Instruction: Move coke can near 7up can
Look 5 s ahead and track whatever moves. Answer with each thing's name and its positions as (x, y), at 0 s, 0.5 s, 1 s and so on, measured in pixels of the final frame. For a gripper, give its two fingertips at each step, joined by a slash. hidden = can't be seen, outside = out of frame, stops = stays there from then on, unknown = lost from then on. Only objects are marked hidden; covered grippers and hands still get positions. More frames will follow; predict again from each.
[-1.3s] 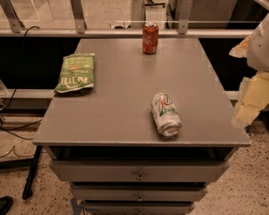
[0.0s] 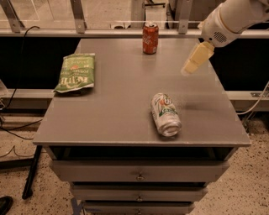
red Coke can: (150, 38) (150, 38) (150, 38) (150, 38) (150, 38) (150, 38) (150, 38) (150, 38) (151, 39) (153, 40) (156, 42)
robot gripper: (184, 73)/(199, 26) (176, 67)/(192, 31) (169, 61)/(186, 36) (161, 54)/(177, 37) (151, 45)/(162, 33) (145, 44)/(156, 31) (140, 44)/(151, 32) (139, 41)/(148, 33) (142, 40)/(149, 33) (146, 41)/(151, 35) (148, 44)/(153, 37)

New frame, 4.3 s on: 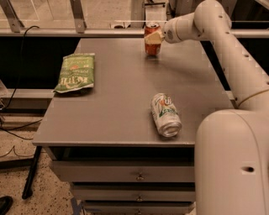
red Coke can: (153, 39) (155, 42) (157, 44) (160, 48) (167, 57) (174, 66) (182, 73) (185, 81) (188, 90) (189, 96) (187, 97)
robot gripper: (145, 40)/(150, 34) (147, 43)/(153, 36) (149, 46)/(155, 38) (152, 50)/(158, 41) (159, 59)/(165, 49) (167, 69)/(173, 57) (175, 77)/(181, 63) (179, 86)/(184, 70) (183, 96)/(187, 78) (186, 104)/(189, 82) (186, 109)/(189, 81)

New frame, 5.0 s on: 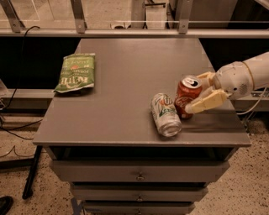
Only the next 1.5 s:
robot gripper: (186, 109)/(189, 81) (206, 99)/(208, 63) (225, 89)/(226, 45) (238, 82)/(238, 33)

